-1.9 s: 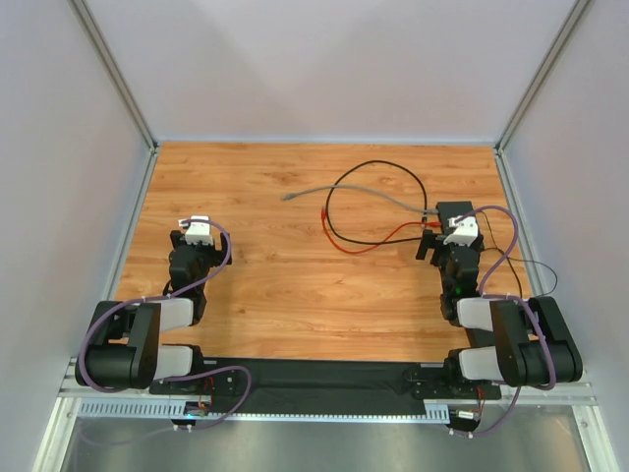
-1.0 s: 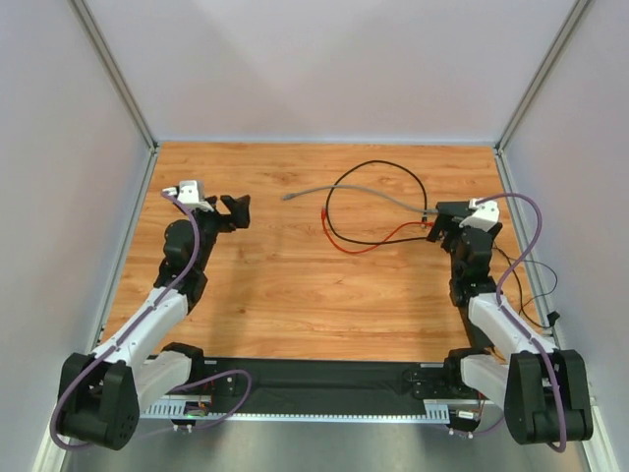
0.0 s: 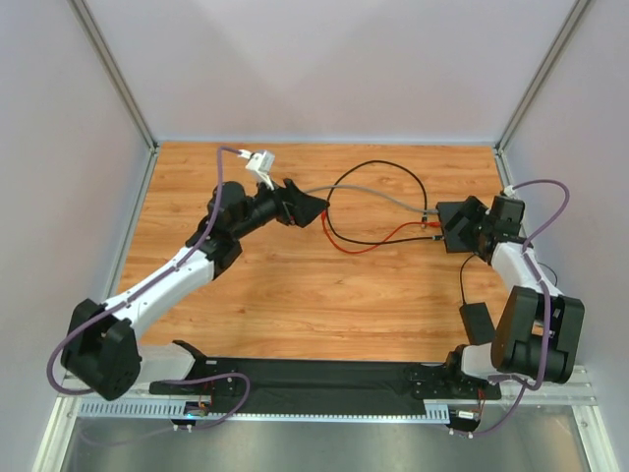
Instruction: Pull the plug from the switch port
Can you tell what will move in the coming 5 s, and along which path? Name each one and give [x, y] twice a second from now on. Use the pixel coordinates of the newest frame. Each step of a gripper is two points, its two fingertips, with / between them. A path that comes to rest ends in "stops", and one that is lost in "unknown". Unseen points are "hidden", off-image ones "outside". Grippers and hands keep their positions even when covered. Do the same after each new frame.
black network switch: [460, 227] [460, 227] [460, 227] [457, 227] [440, 224] [435, 224] stops
grey ethernet cable: [360, 193] [360, 193] [360, 193] [357, 193] [339, 194] [333, 194] stops
red ethernet cable: [371, 238] [371, 238] [371, 238] [369, 238] [354, 239] [349, 239] stops
black ethernet cable: [377, 206] [377, 206] [377, 206] [375, 206] [360, 206] [354, 206] stops
robot's left gripper: [308, 197]/[328, 203] [370, 184]/[390, 195] [394, 178]/[413, 190] [403, 181]/[420, 191] [406, 188]/[420, 196] [414, 196]/[426, 203] [427, 214]/[431, 216] [429, 220]/[429, 220] [424, 222]/[424, 222] [418, 220]/[418, 220] [417, 221]/[417, 221]
robot's right gripper: [443, 224]/[467, 244] [452, 211]/[474, 233] [459, 200]/[480, 223] [460, 205]/[479, 225] [444, 199]/[457, 217] [446, 199]/[454, 219] [448, 198]/[454, 216] [448, 202]/[451, 216] stops

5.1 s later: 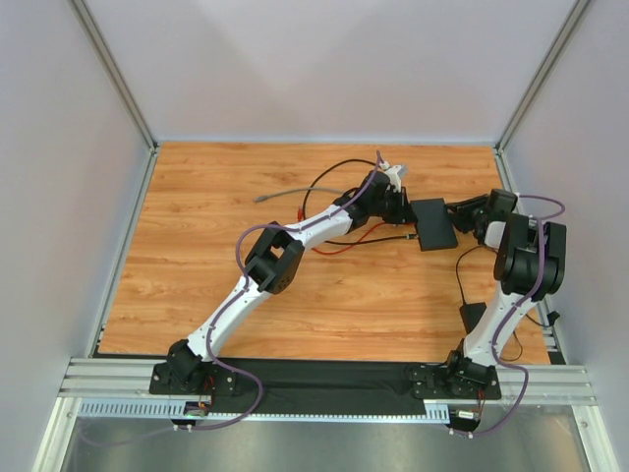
grey ethernet cable: [332, 194] [332, 194] [332, 194] [330, 197] [325, 202] stops
robot's left gripper: [417, 221]/[417, 221] [416, 224]/[416, 224] [417, 222]/[420, 222] [415, 223]/[422, 224] [411, 228]/[417, 230] [418, 219]/[425, 221] [425, 214]/[430, 216] [419, 225]/[422, 225] [412, 222]/[412, 221] [410, 221]/[411, 221] [400, 226]/[405, 226]
robot's right gripper: [449, 205]/[450, 213] [448, 204]/[449, 208] [446, 203]/[446, 204] [444, 203]/[444, 204] [439, 207]/[439, 208] [438, 207]/[438, 212] [438, 208]/[438, 210] [437, 208]/[438, 209] stops

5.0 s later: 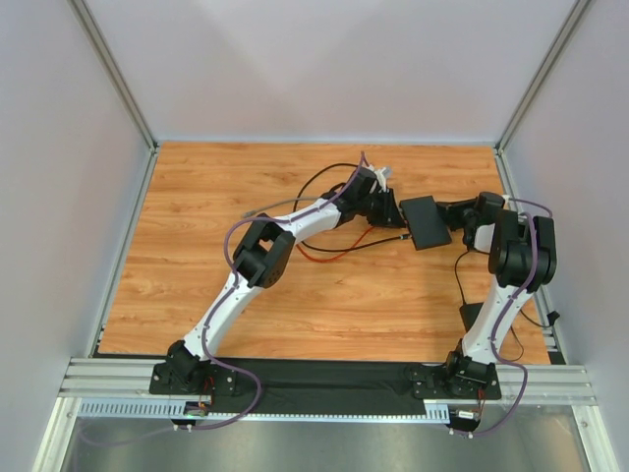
black network switch: [426, 222] [424, 224] [424, 225] [423, 225] [423, 223] [422, 223] [422, 221] [417, 226] [414, 231] [411, 235] [409, 237]
grey ethernet cable: [321, 203] [319, 205] [317, 206] [317, 206] [317, 206] [316, 206] [316, 206] [312, 208] [308, 211] [305, 213] [302, 215]
red ethernet cable: [341, 245] [340, 246] [339, 247] [339, 247] [338, 247] [338, 247] [337, 247] [334, 250] [330, 254] [328, 256] [325, 259]
black ethernet cable: [344, 210] [342, 212] [341, 212] [341, 212] [340, 212] [340, 212] [340, 211] [336, 215] [332, 218] [330, 221] [327, 223]
robot's left gripper: [400, 226]/[404, 225] [408, 216]/[417, 217] [420, 219]/[426, 218] [414, 219]/[415, 218] [413, 220]/[415, 219] [411, 222]/[413, 220] [408, 220]/[409, 218] [403, 215]/[409, 215] [398, 223]/[407, 230] [405, 224]/[412, 233] [400, 228]/[407, 237]
robot's right gripper: [438, 204]/[438, 204] [435, 204]/[435, 207] [437, 208]/[437, 210] [434, 205]/[434, 208] [434, 200]/[434, 203] [433, 201]/[433, 201] [433, 199]/[433, 199] [430, 203]/[430, 203] [424, 210]/[424, 210] [423, 211]/[423, 211] [419, 216]/[419, 216]

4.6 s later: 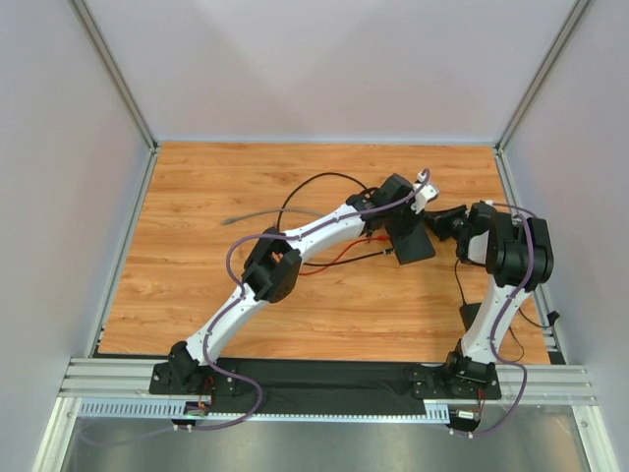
grey ethernet cable: [304, 214] [302, 216] [300, 217] [299, 218] [299, 218] [302, 218] [302, 219] [300, 223] [297, 226] [292, 232] [290, 235]
red ethernet cable: [326, 258] [324, 259] [323, 261] [321, 262] [322, 261] [324, 260] [324, 260] [323, 263] [322, 265] [318, 271] [315, 274]
black ethernet cable: [328, 222] [326, 224] [325, 225] [323, 226] [324, 226] [326, 225] [326, 225] [325, 227] [324, 230] [319, 234] [317, 236]
robot's left gripper: [403, 223]/[411, 233] [401, 228]/[408, 236] [402, 230]/[406, 234] [403, 230]/[406, 232] [404, 229]/[406, 231] [404, 229]/[407, 231] [405, 230]/[407, 232] [405, 230]/[407, 232] [404, 233]/[408, 236] [396, 225]/[407, 235] [388, 199]/[400, 206]

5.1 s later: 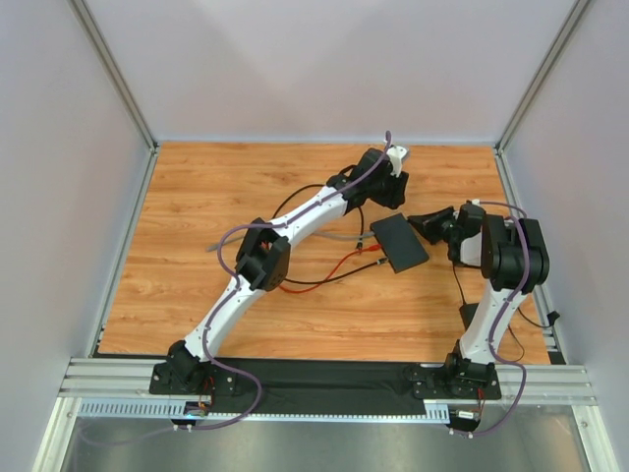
black network switch: [399, 243] [396, 246] [394, 248] [393, 249] [393, 247] [393, 248] [391, 252] stops
thin black power cord with plug: [457, 257] [455, 258] [454, 259] [454, 260] [454, 260] [458, 253] [466, 250] [473, 258] [474, 267] [462, 273] [462, 273]
grey ethernet cable: [289, 236] [286, 241] [283, 244] [282, 245] [283, 246] [282, 247] [279, 251] stops
red ethernet cable: [314, 274] [311, 278] [309, 282] [309, 283] [309, 283] [309, 285] [306, 289] stops
black ethernet cable: [316, 237] [313, 241] [311, 244] [311, 245] [311, 245] [311, 246] [308, 250] stops
robot's left gripper: [393, 196]/[404, 202] [395, 209]/[405, 213] [392, 218]/[400, 220] [393, 218]/[397, 219] [394, 216]/[396, 217] [395, 216]/[396, 216] [394, 219]/[396, 220] [393, 209]/[405, 216] [373, 213]/[385, 220] [354, 205]/[367, 212] [329, 201]/[342, 206]
robot's right gripper: [410, 217]/[410, 217] [406, 219]/[406, 219] [402, 221]/[402, 221] [402, 221]/[402, 221] [402, 219]/[402, 219] [408, 213]/[408, 213] [421, 195]/[421, 195] [462, 215]/[462, 215] [495, 301]/[497, 308] [472, 251]/[496, 279] [375, 238]/[402, 248]

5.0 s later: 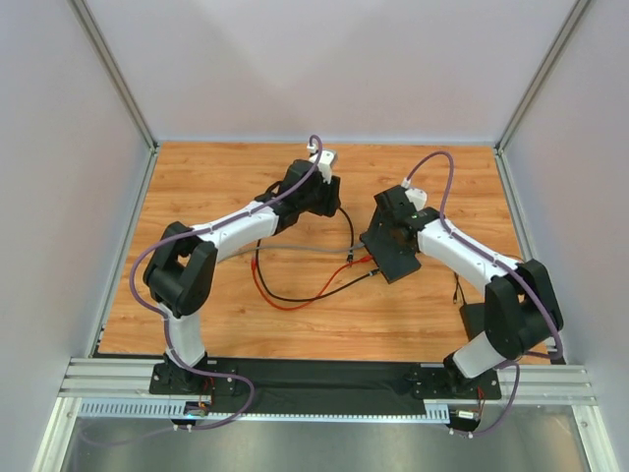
black network switch: [390, 253] [390, 253] [412, 246] [422, 241] [427, 237] [428, 237] [428, 237] [425, 237] [415, 236] stops
grey ethernet cable: [278, 252] [278, 252] [306, 231] [318, 219] [325, 210] [325, 209] [325, 209] [324, 208] [317, 201] stops
red ethernet cable: [306, 290] [306, 290] [325, 272] [334, 261] [339, 254] [339, 254] [339, 254] [337, 253] [327, 248] stops
black ethernet cable: [308, 251] [308, 251] [321, 237] [330, 227] [337, 219] [338, 218] [338, 218] [337, 217] [331, 213] stops
robot's left gripper: [327, 200]/[340, 204] [326, 197]/[336, 200] [338, 200]/[346, 203] [366, 206]/[375, 211] [367, 225]/[376, 230] [395, 232]/[409, 234] [389, 248]/[404, 242] [388, 257]/[403, 251] [381, 246]/[390, 241] [386, 253]/[395, 247] [384, 253]/[406, 248]
robot's right gripper: [373, 239]/[399, 249] [356, 241]/[366, 248] [378, 228]/[386, 236] [390, 213]/[396, 224] [387, 203]/[401, 220] [419, 211]/[445, 224] [434, 227]/[458, 245] [426, 238]/[445, 256] [417, 233]/[433, 251] stops

